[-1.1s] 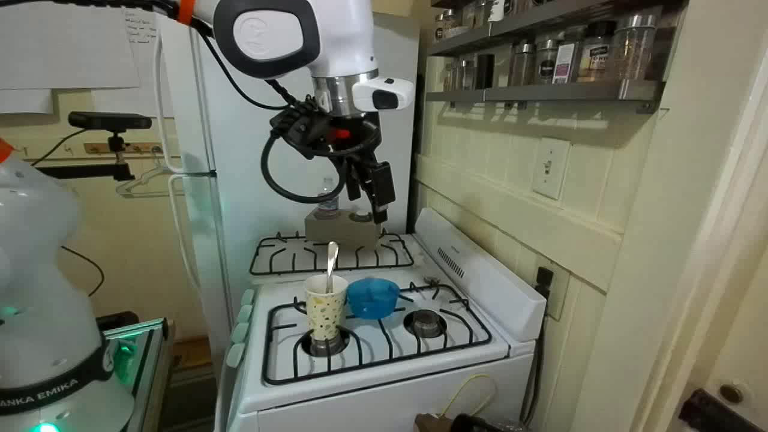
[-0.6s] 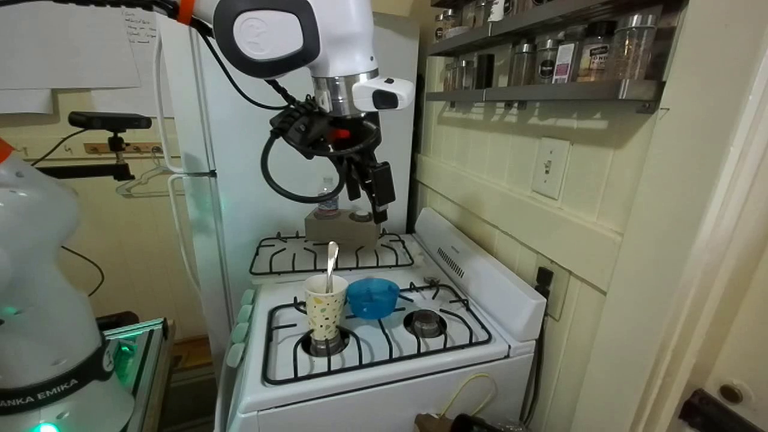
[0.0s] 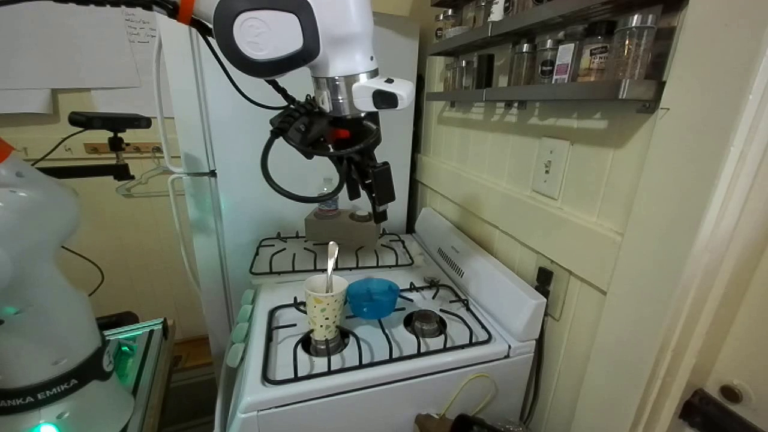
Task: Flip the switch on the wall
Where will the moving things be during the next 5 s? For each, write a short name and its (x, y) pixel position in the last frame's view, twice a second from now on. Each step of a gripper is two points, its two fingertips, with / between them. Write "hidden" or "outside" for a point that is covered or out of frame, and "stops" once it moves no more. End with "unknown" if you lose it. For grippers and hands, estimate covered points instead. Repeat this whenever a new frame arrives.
gripper: (380, 222)/(355, 202) (380, 222)/(355, 202) (380, 222)/(355, 202) (380, 222)/(355, 202) (388, 219)/(363, 199) (452, 174)/(418, 170) (456, 188)/(419, 198) (457, 184)/(419, 205) (462, 164)/(426, 194) (465, 135)/(440, 178) (471, 130)/(449, 175)

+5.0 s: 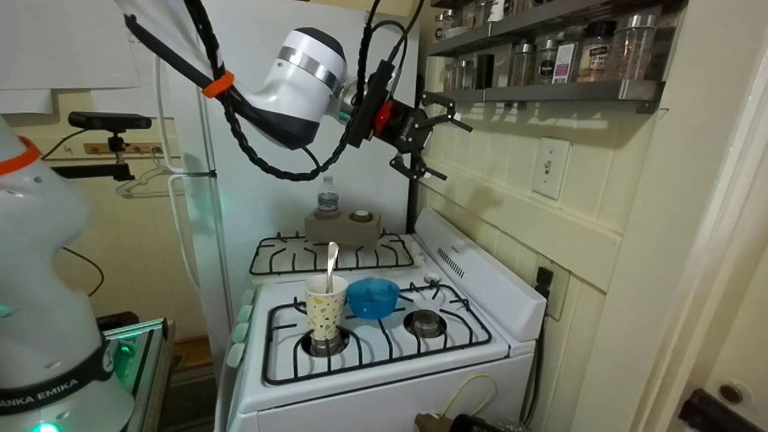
gripper: (471, 130)/(449, 175) (485, 139)/(467, 180) (516, 163)/(493, 206) (525, 152)/(504, 197) (539, 149)/(524, 193) (545, 157)/(532, 200) (547, 156)/(535, 198) (548, 160)/(536, 202) (548, 160)/(536, 202) (538, 174)/(523, 213) (492, 199)/(472, 231)

